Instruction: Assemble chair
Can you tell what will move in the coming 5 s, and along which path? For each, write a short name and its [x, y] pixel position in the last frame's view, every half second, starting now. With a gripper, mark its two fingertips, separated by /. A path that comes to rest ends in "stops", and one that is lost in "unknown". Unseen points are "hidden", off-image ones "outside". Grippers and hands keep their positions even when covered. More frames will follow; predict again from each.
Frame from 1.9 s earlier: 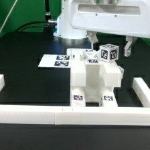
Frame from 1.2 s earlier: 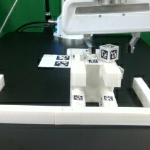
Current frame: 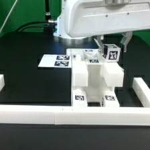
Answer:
white chair assembly: [94, 77] [95, 77] [96, 77] [99, 77] [101, 78] [102, 78] [102, 78] [102, 78] [102, 78] [103, 78] [105, 78]
white tagged cube nut: [112, 53] [112, 53] [113, 53] [115, 53] [116, 53] [118, 54] [118, 54] [118, 54] [119, 54] [119, 54] [121, 54]
gripper: [106, 53]/[118, 52] [105, 53]/[118, 53] [106, 53]/[119, 54] [108, 52]/[119, 54] [112, 52]/[120, 55] [107, 50]/[132, 54] [107, 52]/[137, 53] [107, 54]/[135, 51] [112, 54]/[124, 52] [112, 53]/[125, 52] [114, 53]/[127, 54]

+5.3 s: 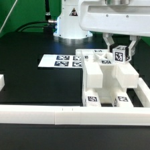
white chair assembly: [106, 78] [109, 78] [109, 78] [109, 78] [110, 78] [110, 78] [115, 77] [119, 77] stops
white tagged cube nut: [122, 54] [126, 55] [127, 55] [127, 55] [127, 55] [128, 55] [131, 55] [138, 55] [139, 56] stops
gripper: [115, 52]/[127, 54] [119, 52]/[128, 55] [114, 52]/[140, 55] [112, 54]/[143, 53] [115, 55]/[140, 53] [121, 54]/[134, 53] [125, 54]/[138, 54] [132, 53]/[143, 55] [130, 53]/[148, 56] [128, 53]/outside [129, 56]/outside

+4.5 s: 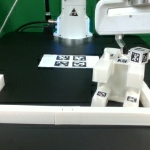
gripper: [128, 53]/outside [129, 56]/outside [126, 57]/outside [133, 56]/[145, 54] [132, 55]/[146, 55] [133, 55]/[146, 56] [134, 55]/[145, 56] [127, 51]/outside [126, 52]/outside [128, 56]/outside [127, 58]/[148, 54]

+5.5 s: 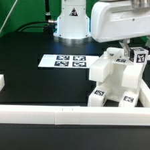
white chair assembly: [119, 76] [119, 76] [120, 76] [121, 75] [125, 75] [127, 75] stops
gripper: [132, 57]/[143, 55] [131, 56]/[144, 55] [132, 55]/[146, 56] [134, 55]/[146, 57] [137, 55]/[146, 57] [133, 51]/outside [132, 45]/outside [125, 40]/outside [123, 38]/outside [118, 28]/[144, 26] [114, 29]/[140, 26]

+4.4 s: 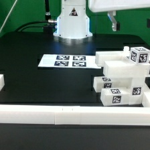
gripper: [120, 31]/[147, 28] [114, 29]/[140, 26] [107, 38]/[130, 36] [105, 47]/[128, 45] [108, 53]/[130, 51] [110, 57]/[131, 54] [112, 66]/[133, 63] [109, 69]/[130, 66] [106, 72]/[127, 69] [106, 75]/[127, 72] [109, 75]/[123, 73]

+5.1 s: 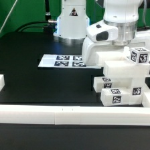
white tagged cube nut: hidden hidden [115, 37] [119, 38] [124, 39] [128, 41] [128, 42] [127, 43] stops
gripper: [110, 75]/[122, 73] [108, 73]/[117, 71] [109, 44]/[119, 42] [112, 34]/[122, 32] [126, 38]/[136, 36] [123, 44]/[134, 42] [121, 47]/[131, 45] [121, 50]/[131, 49] [121, 50]/[131, 49] [121, 50]/[132, 49] [121, 49]/[132, 50]

